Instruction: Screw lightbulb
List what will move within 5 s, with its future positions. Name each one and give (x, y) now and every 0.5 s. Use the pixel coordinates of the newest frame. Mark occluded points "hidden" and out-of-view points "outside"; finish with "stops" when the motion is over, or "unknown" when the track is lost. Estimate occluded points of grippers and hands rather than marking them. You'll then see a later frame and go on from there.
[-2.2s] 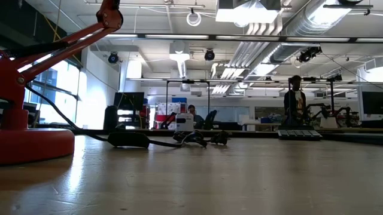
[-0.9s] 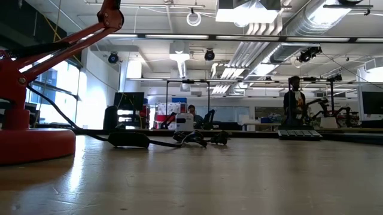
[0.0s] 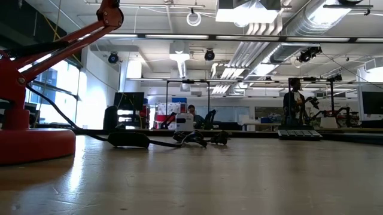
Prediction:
red desk lamp: (41, 89) (42, 90) (43, 90) (45, 90) (44, 90) (40, 90) (35, 89) (32, 88) (28, 86) (26, 85) (24, 84)

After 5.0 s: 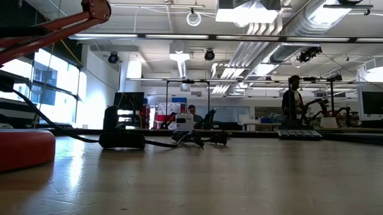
red desk lamp: (24, 84) (26, 84) (42, 99) (43, 110) (34, 99) (22, 85) (21, 82) (21, 82) (18, 81) (16, 80) (14, 78)
black power cord with inline switch: (127, 137) (128, 137) (135, 137) (137, 137) (135, 137) (130, 137) (129, 137) (129, 137) (128, 138) (126, 138) (124, 138)

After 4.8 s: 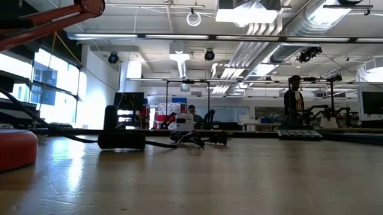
red desk lamp: (15, 79) (12, 78) (9, 77) (13, 79) (28, 86) (47, 94) (52, 95) (56, 95) (57, 95) (56, 93) (54, 93)
black power cord with inline switch: (126, 138) (122, 138) (119, 139) (119, 138) (127, 138) (137, 137) (142, 137) (147, 137) stops

